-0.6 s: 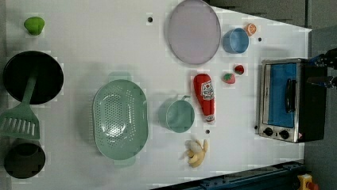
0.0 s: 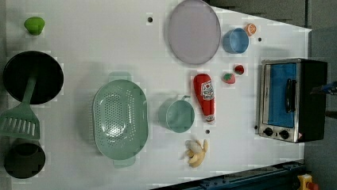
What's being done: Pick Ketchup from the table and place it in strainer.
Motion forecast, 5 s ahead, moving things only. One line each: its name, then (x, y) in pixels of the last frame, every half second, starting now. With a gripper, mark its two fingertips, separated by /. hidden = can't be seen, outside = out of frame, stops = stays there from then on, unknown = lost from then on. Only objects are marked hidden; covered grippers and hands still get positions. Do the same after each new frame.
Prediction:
red ketchup bottle: (205, 96) (205, 96) (205, 96) (205, 96) (205, 96) (205, 95) (225, 93) (238, 93) (196, 102) (148, 123) (125, 126)
black two-finger gripper: (311, 92)/(326, 113) (272, 94)/(286, 107) (234, 97)/(246, 100) (212, 98)/(224, 97) (201, 98)/(214, 97) (197, 98)/(209, 97) (217, 95)/(227, 94) (228, 94)/(238, 94) (184, 105)/(196, 105) (136, 124)/(149, 122) (116, 124)/(130, 122)

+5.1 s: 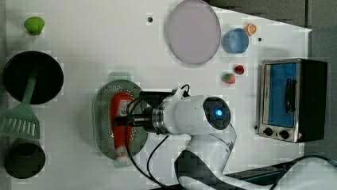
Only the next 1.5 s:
red ketchup bottle: (122, 125) (120, 117) stops
black two-finger gripper: (114, 122)/(127, 121) (138, 102)/(155, 103) (228, 96)/(242, 97) (307, 90)/(318, 93)

